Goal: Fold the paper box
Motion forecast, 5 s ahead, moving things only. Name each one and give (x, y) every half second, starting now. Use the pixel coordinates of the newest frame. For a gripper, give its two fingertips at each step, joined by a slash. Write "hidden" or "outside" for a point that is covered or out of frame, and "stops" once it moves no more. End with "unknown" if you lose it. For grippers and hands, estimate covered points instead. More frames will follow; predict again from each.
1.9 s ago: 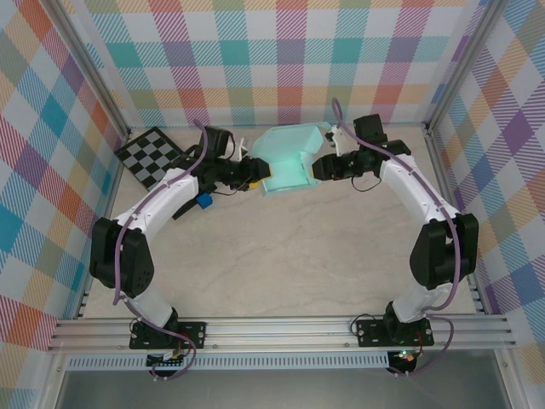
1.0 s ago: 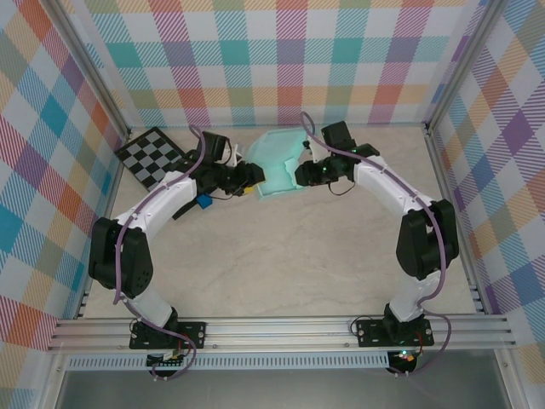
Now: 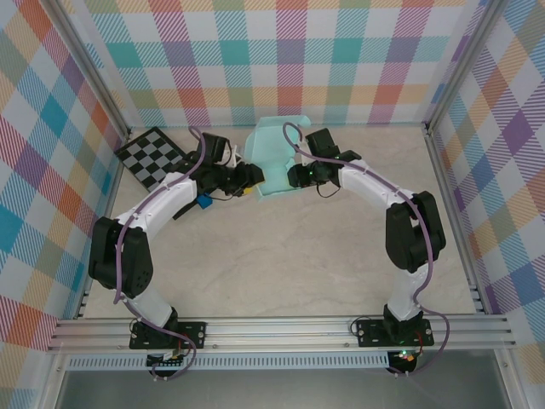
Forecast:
mint green paper box: (277, 159) (277, 157) (280, 164) (280, 163) (286, 162) (289, 163) (289, 162) (288, 160) (288, 160) (288, 162) (290, 169)
robot's right gripper: (291, 180)/(299, 178) (291, 176)/(295, 175) (292, 177)/(298, 175) (294, 174)/(298, 173) (299, 181)/(308, 178) (297, 181)/(310, 177) (301, 175)/(314, 173) (302, 171)/(311, 168) (298, 173)/(303, 171) (297, 174)/(305, 170) (315, 173)/(329, 171)

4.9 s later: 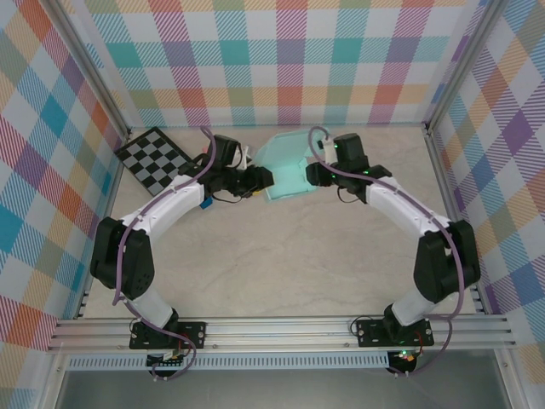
mint green paper box: (290, 165) (294, 182) (297, 195) (295, 197) (293, 199) (293, 199) (293, 201) (289, 210) stops
robot's left gripper: (267, 188)/(274, 184) (273, 195)/(280, 192) (273, 209)/(280, 207) (267, 210)/(281, 206) (241, 195)/(260, 187) (250, 178)/(264, 163) (260, 189)/(271, 172) (272, 193)/(284, 176) (271, 187)/(284, 171) (265, 172)/(285, 186) (260, 182)/(274, 197)
robot's right gripper: (310, 171)/(323, 168) (342, 177)/(354, 176) (340, 179)/(351, 175) (354, 168)/(368, 169) (355, 169)/(365, 184) (336, 163)/(341, 183) (320, 169)/(325, 190) (313, 173)/(317, 194) (312, 176)/(320, 195) (329, 177)/(343, 190) (331, 180)/(346, 189)

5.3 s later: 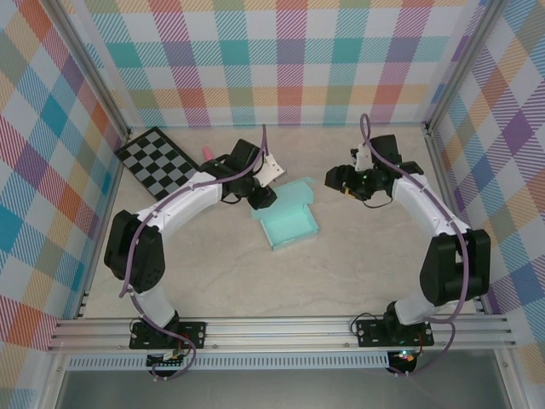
mint green paper box: (286, 213) (288, 209) (291, 206) (293, 202) (295, 200) (296, 201) stops
robot's left gripper: (268, 193)/(273, 199) (275, 194)/(275, 194) (276, 195)/(277, 195) (276, 192)/(277, 193) (278, 193)/(278, 193) (279, 193)/(279, 194) (280, 192)/(280, 192) (279, 192)/(279, 192) (281, 191)/(281, 192) (284, 192)/(284, 192) (284, 195)/(285, 195)
robot's right gripper: (325, 183)/(340, 190) (296, 217)/(310, 203) (271, 225)/(281, 205) (272, 216)/(283, 199) (280, 212)/(289, 199) (280, 212)/(287, 202) (284, 213)/(289, 205) (285, 212)/(288, 207) (288, 210)/(291, 204) (289, 209)/(290, 209) (286, 209)/(286, 209)

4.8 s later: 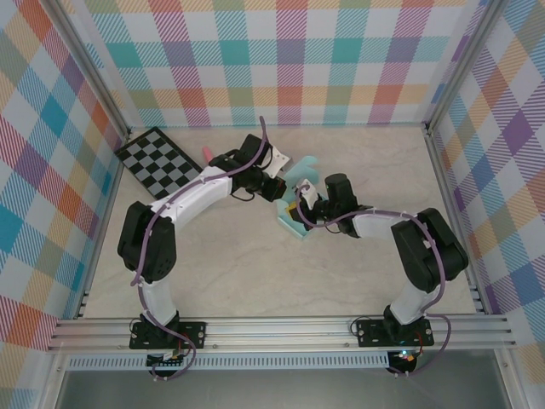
mint green paper box: (301, 199) (297, 197) (304, 202) (303, 207) (295, 206) (296, 206) (296, 206) (293, 206) (290, 216) stops
robot's left gripper: (284, 193)/(284, 193) (284, 195)/(285, 195) (284, 197)/(284, 197) (283, 197)/(283, 197) (281, 192)/(282, 192) (270, 163)/(288, 186) (246, 201)/(268, 190) (265, 191)/(280, 173) (268, 196)/(281, 178) (250, 198)/(267, 180) (262, 203)/(277, 186)
robot's right gripper: (288, 209)/(288, 209) (285, 208)/(285, 208) (291, 203)/(295, 198) (330, 182)/(338, 177) (360, 159)/(374, 171) (347, 160)/(358, 182) (322, 169)/(332, 190) (310, 175)/(319, 195) (309, 183)/(317, 204) (308, 180)/(318, 203) (308, 185)/(318, 209)

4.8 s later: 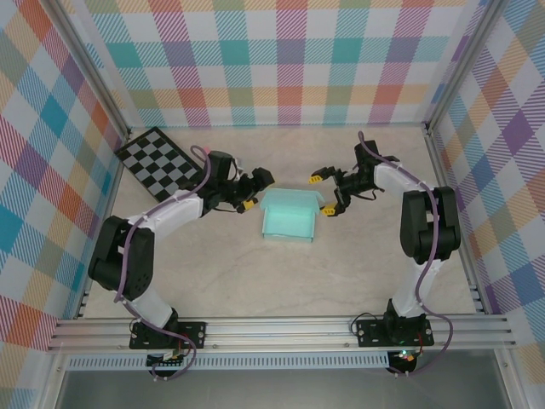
mint green paper box: (290, 215) (293, 217) (295, 220) (295, 222) (294, 224) (294, 225) (290, 228) (286, 228) stops
robot's left gripper: (258, 200)/(274, 184) (267, 204)/(280, 186) (275, 206)/(286, 193) (272, 212)/(282, 206) (269, 223)/(280, 220) (261, 223)/(279, 220) (253, 227)/(273, 227) (253, 229)/(270, 230) (257, 227)/(266, 228) stops
robot's right gripper: (308, 185)/(318, 209) (307, 187)/(317, 211) (309, 189)/(317, 210) (311, 204)/(319, 219) (315, 207)/(325, 221) (321, 207)/(334, 218) (317, 224)/(331, 229) (315, 227)/(326, 230) (317, 218)/(328, 223) (316, 220)/(327, 226) (317, 213)/(328, 220)

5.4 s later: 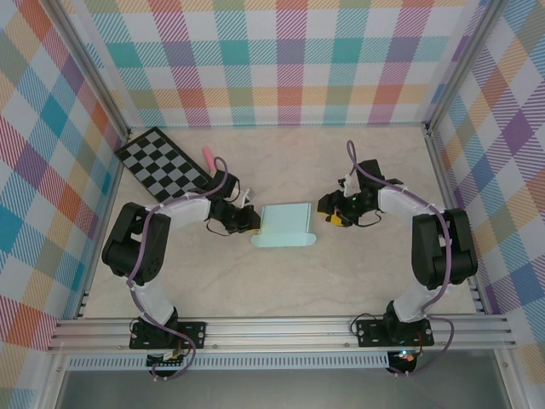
mint green paper box: (285, 225) (285, 224) (285, 224) (289, 217) (295, 205) (300, 210) (302, 210) (304, 211) (297, 216) (291, 223) (289, 228)
robot's left gripper: (258, 228)/(260, 228) (258, 227)/(259, 227) (258, 227)/(260, 227) (252, 221)/(259, 218) (242, 180)/(258, 202) (281, 209)/(282, 242) (287, 208)/(290, 230) (289, 209)/(290, 222) (283, 215)/(284, 227) (273, 225)/(272, 237) (273, 230)/(272, 241)
robot's right gripper: (317, 212)/(327, 219) (310, 207)/(323, 219) (301, 212)/(311, 225) (298, 211)/(304, 220) (311, 197)/(315, 208) (317, 204)/(320, 215) (317, 202)/(320, 214) (318, 203)/(321, 215) (318, 201)/(323, 222) (334, 200)/(348, 210) (321, 212)/(336, 204)

